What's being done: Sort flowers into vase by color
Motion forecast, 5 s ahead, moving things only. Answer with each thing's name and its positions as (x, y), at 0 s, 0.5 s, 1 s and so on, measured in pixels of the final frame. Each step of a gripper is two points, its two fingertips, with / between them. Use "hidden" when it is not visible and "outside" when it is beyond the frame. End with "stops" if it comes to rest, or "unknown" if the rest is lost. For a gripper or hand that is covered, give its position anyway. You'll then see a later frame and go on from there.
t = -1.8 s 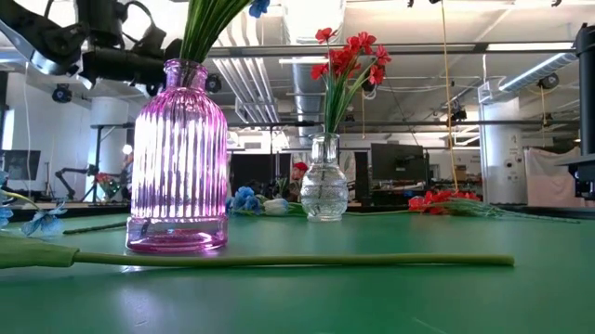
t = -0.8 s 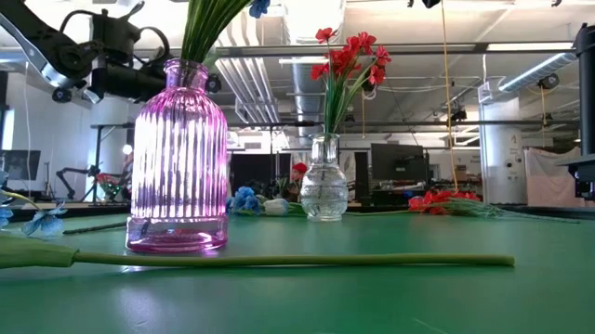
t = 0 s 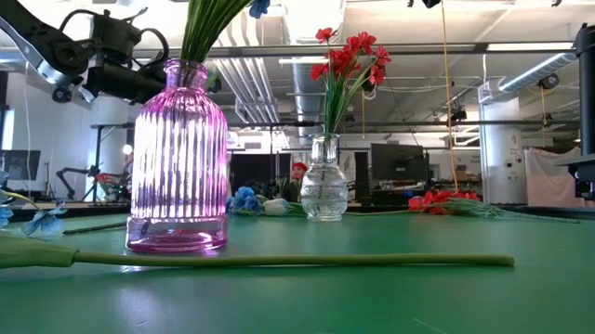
red flower bunch: (474, 205) (474, 205) (474, 205) (474, 205) (474, 205) (474, 205) (474, 205) (474, 205) (474, 205) (475, 200) (465, 161)
white tulip: (201, 122) hidden hidden hidden (171, 122) stops
robot's left gripper: (202, 109)/(208, 106) (191, 114)/(201, 108) (182, 124)/(194, 114) (166, 143)/(181, 130) (152, 132)/(168, 117) (156, 109)/(166, 87) (172, 77)/(175, 51) (178, 67)/(174, 35) (179, 71)/(177, 42) (180, 72)/(179, 43) (181, 74)/(182, 45)
robot's right gripper: outside outside outside/(385, 4) outside/(391, 12) (420, 16)/(425, 37) (454, 76)/(470, 83) (470, 142)/(489, 142) (475, 182)/(495, 178) (472, 210)/(491, 204) (482, 216)/(484, 216) (471, 170)/(472, 170)

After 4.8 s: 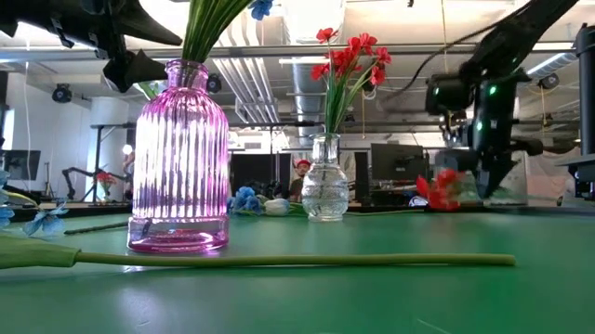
red flower bunch: (476, 192) (448, 114) (426, 45) (424, 15) (405, 15) (382, 19) (355, 32) (338, 50) (334, 63) (332, 73) (330, 85)
robot's left gripper: (180, 73)/(180, 43) (184, 75)/(184, 46) (185, 75)/(187, 48) (185, 75)/(187, 48) (185, 76)/(187, 49) stops
robot's right gripper: (486, 195)/(487, 194) (446, 121)/(447, 121) (416, 43)/(417, 44) outside outside outside (352, 9)/(353, 9) (336, 37)/(336, 37) (330, 50)/(331, 50) (327, 54)/(332, 58) (322, 64)/(332, 70)

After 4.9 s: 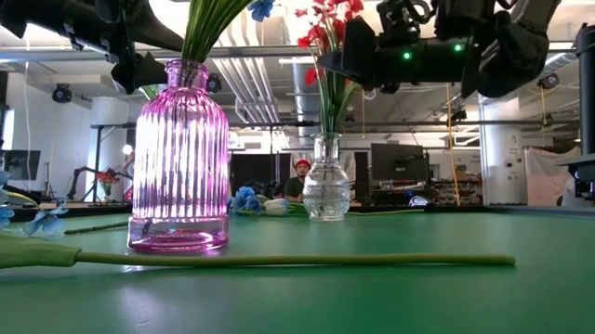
red flower bunch: (330, 82) (330, 96) stops
robot's left gripper: (188, 77)/(191, 51) (188, 78)/(191, 52) (188, 80)/(191, 54) (178, 109)/(185, 85) (150, 154)/(165, 137) (132, 172)/(149, 158) (58, 163)/(74, 147) (7, 122)/(19, 103) outside outside outside
robot's right gripper: (322, 62)/(332, 68) (331, 69)/(343, 79) (355, 67)/(366, 81) (370, 72)/(381, 88) (378, 69)/(388, 86) (394, 72)/(406, 87) (400, 69)/(412, 84) stops

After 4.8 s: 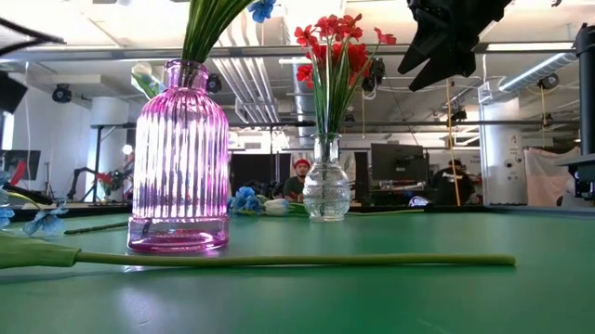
blue flower bunch: (17, 210) (17, 212) (34, 150) (51, 89) (69, 28) (112, 16) (125, 12) (137, 11) (158, 13) (176, 19) (178, 21)
robot's left gripper: outside outside outside outside (106, 21)/(106, 21) outside outside outside outside outside outside
robot's right gripper: (404, 70)/(413, 87) (404, 70)/(413, 87) (404, 70)/(413, 87) (404, 70)/(413, 87) (404, 70)/(413, 87) (401, 70)/(410, 87) (401, 70)/(412, 87) (463, 55)/(473, 76) (468, 58)/(481, 82) (464, 60)/(478, 84) (464, 61)/(477, 84)

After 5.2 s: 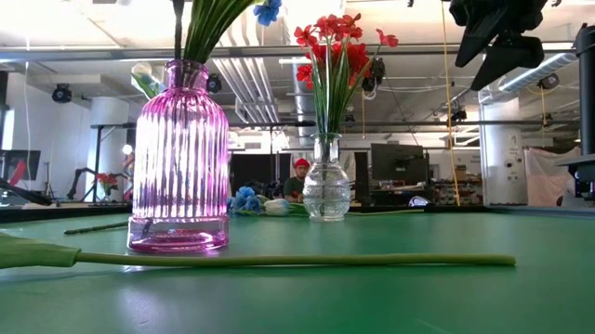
blue flower bunch: (178, 22) (180, 30) (184, 39) (186, 49) (187, 54) stops
robot's right gripper: (463, 62)/(476, 84) (463, 62)/(476, 84) (462, 62)/(476, 84) (462, 62)/(476, 84) (461, 63)/(474, 84) (460, 64)/(472, 84) (457, 87)/(463, 99) (436, 87)/(439, 95) (416, 127)/(421, 130) (397, 151)/(404, 154) (380, 185)/(386, 187)

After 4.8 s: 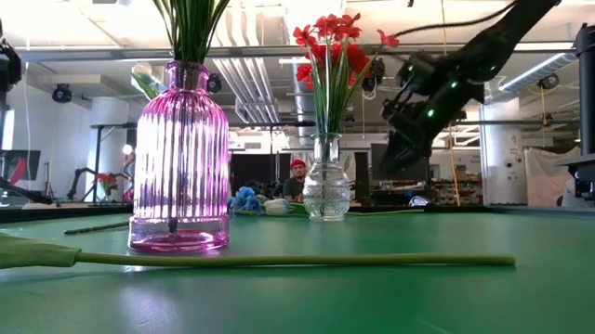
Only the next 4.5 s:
white tulip: (337, 210) (337, 210) (337, 210) (361, 210) (381, 211) (400, 212) (411, 212) (411, 212) (412, 183) (419, 127)
robot's right gripper: (381, 169)/(387, 173) (379, 194)/(384, 196) (382, 211)/(383, 210) (394, 218)/(394, 218) (431, 180)/(431, 180) (433, 176)/(437, 179) (392, 195)/(400, 196) (394, 222)/(399, 222) (396, 190)/(396, 190) (397, 128)/(397, 128)

